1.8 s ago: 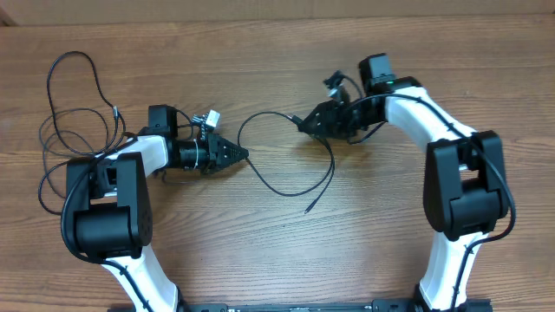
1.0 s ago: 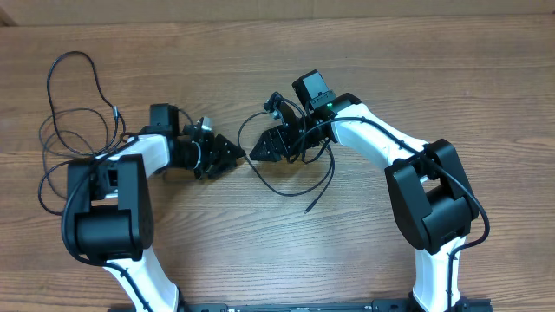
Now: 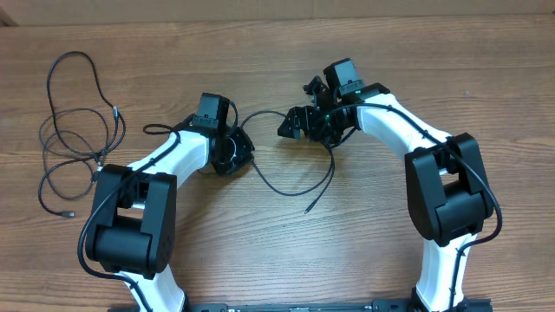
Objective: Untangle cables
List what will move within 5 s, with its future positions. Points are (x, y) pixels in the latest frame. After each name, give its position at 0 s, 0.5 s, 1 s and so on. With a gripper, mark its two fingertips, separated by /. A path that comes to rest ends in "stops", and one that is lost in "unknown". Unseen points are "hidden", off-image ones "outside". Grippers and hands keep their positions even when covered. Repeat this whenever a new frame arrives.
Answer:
robot's left gripper: (249, 159)/(251, 158) (247, 158)/(247, 158) (247, 147)/(247, 147) (239, 143)/(239, 143) (238, 142)/(239, 142) (244, 143)/(244, 143) (247, 144)/(248, 141) (248, 143)/(249, 137) (259, 137)/(260, 134) stops
robot's right gripper: (281, 133)/(307, 136) (280, 133)/(308, 137) (272, 143)/(284, 143) (254, 159)/(265, 156) (249, 163)/(259, 159) (245, 166)/(252, 163) (249, 164)/(249, 164) stops

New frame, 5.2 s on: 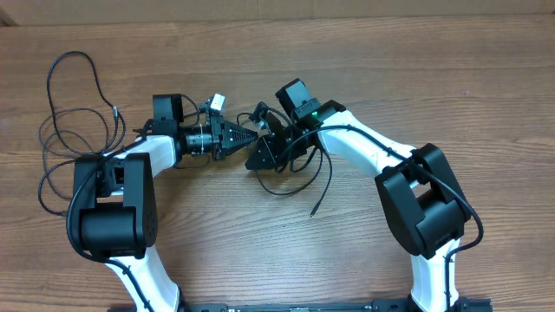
short black USB cable: (290, 159) (292, 160) (283, 166) (269, 165) (251, 153) (220, 109) (168, 87) (129, 103) (100, 116) (90, 122) (84, 125)
robot's left gripper: (258, 136)/(258, 136) (256, 148)/(256, 148) (241, 177)/(241, 177) (208, 189)/(208, 189) (195, 141)/(195, 141) (183, 73)/(183, 73) (140, 36)/(141, 36) (88, 53)/(88, 53) (38, 101)/(41, 100) (18, 144)/(26, 140) (93, 172)/(113, 153)
robot's right gripper: (250, 165)/(250, 165) (287, 137)/(305, 139) (300, 131)/(331, 137) (295, 131)/(327, 139) (295, 130)/(327, 137) (294, 129)/(327, 136) (292, 121)/(324, 128) stops

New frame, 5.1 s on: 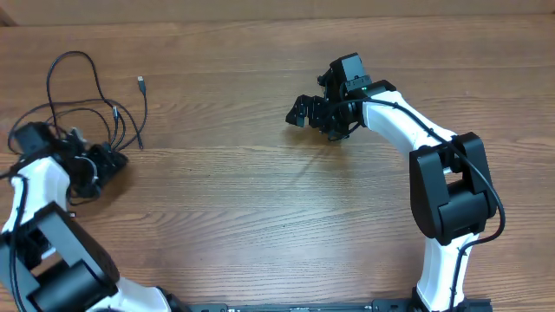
robot's left gripper: (110, 177)/(128, 159) (163, 185)/(184, 173) (191, 185)/(217, 183) (189, 185)/(223, 184) (180, 184)/(218, 182) (177, 184)/(216, 182) (177, 184)/(215, 181) (177, 184)/(215, 181) (177, 184)/(215, 180) (171, 181)/(211, 177) (145, 154)/(194, 151)
robot's right gripper: (289, 120)/(320, 128) (289, 120)/(320, 128) (299, 133)/(331, 141) (348, 151)/(384, 160) (353, 158)/(391, 166) (356, 145)/(393, 152) (356, 143)/(393, 150) (357, 124)/(393, 131) stops

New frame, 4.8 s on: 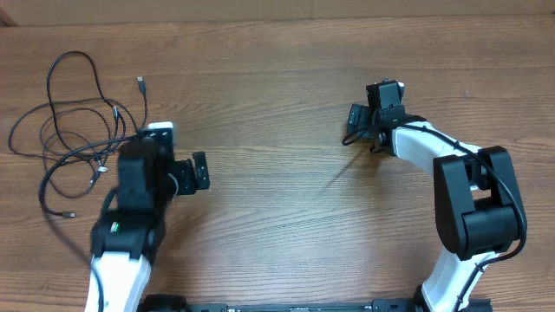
robot's left gripper: (155, 157)/(200, 153) (142, 165)/(191, 161) (135, 210)/(186, 206) (130, 241)/(182, 238) (104, 188)/(164, 189) (116, 170)/(174, 174) (147, 172)/(195, 173) (157, 182)/(202, 183) stops

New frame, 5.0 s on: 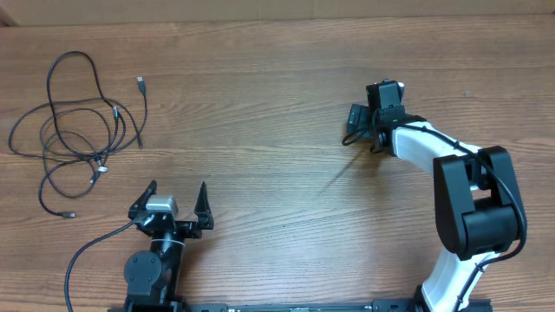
robot's right gripper: (357, 121)/(393, 128) (356, 120)/(393, 127) (355, 106)/(393, 115) (422, 74)/(471, 79) (438, 110)/(487, 113) (444, 165)/(490, 162) (441, 166)/(486, 159) (436, 173)/(480, 164) (418, 171)/(458, 160) (387, 175)/(424, 172) (384, 178)/(421, 175)

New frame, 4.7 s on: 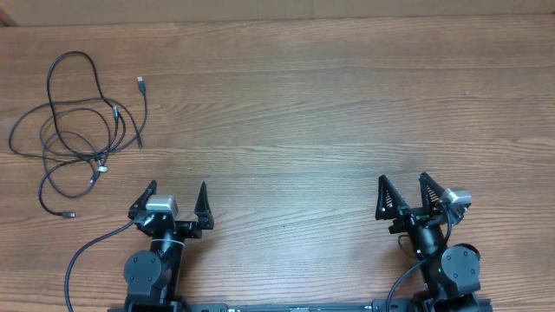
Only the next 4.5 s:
robot's right gripper: (384, 178)/(421, 175) (385, 177)/(422, 175) (389, 178)/(434, 172) stops

